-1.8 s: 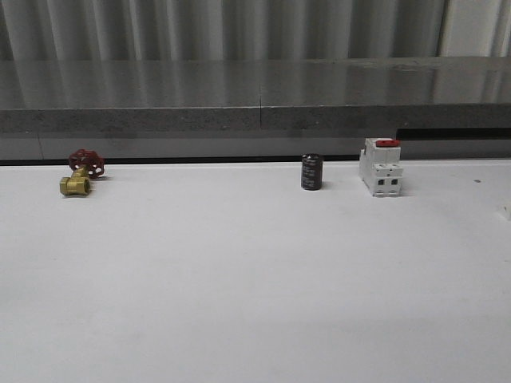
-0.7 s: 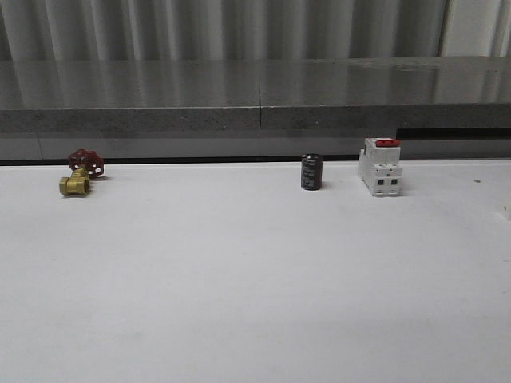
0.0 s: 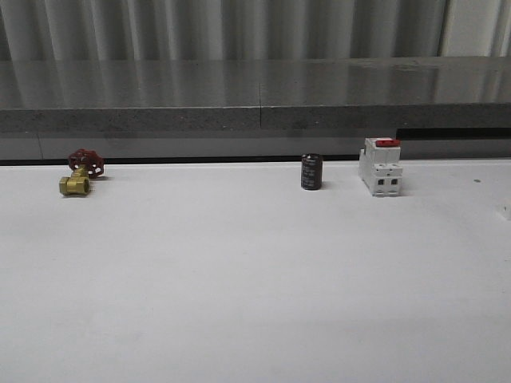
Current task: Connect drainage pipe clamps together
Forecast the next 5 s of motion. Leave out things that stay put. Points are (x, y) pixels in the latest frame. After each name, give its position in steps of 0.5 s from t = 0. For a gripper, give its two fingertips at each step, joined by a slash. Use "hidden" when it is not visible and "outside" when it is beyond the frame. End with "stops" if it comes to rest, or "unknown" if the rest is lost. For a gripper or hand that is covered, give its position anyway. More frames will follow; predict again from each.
white half-ring pipe clamp: hidden hidden hidden hidden hidden hidden (101, 166) (152, 226) (164, 239) stops
robot's left gripper: outside outside outside outside outside outside (66, 176)/(81, 174) (132, 238)/(147, 237) (131, 245)/(146, 243) (113, 231)/(166, 228) (51, 77)/(110, 73)

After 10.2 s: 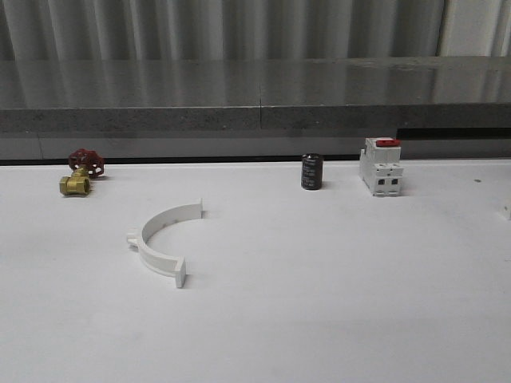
white half-ring pipe clamp: (508, 211) (505, 212) (495, 190) (332, 192) (254, 216) (232, 234) (227, 235) (226, 237) (225, 239) stops
robot's right gripper: outside outside outside (357, 186)/(378, 188) (261, 221)/(280, 223) (255, 239)/(274, 241) (248, 234)/(266, 237) (246, 233)/(264, 236) (246, 241)/(264, 244) (243, 242)/(261, 244) (232, 238)/(263, 243)

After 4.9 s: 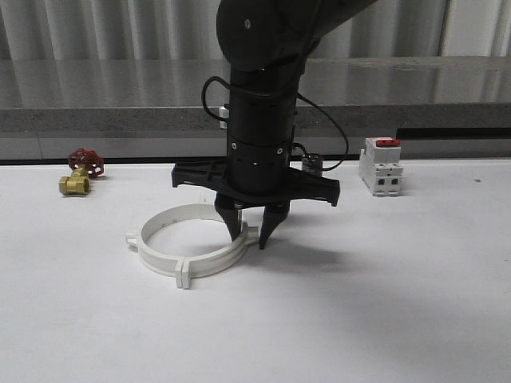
robot's right gripper: (238, 241)/(261, 244) (234, 232)/(274, 237) (354, 102)/(400, 103) outside outside outside outside outside outside outside outside

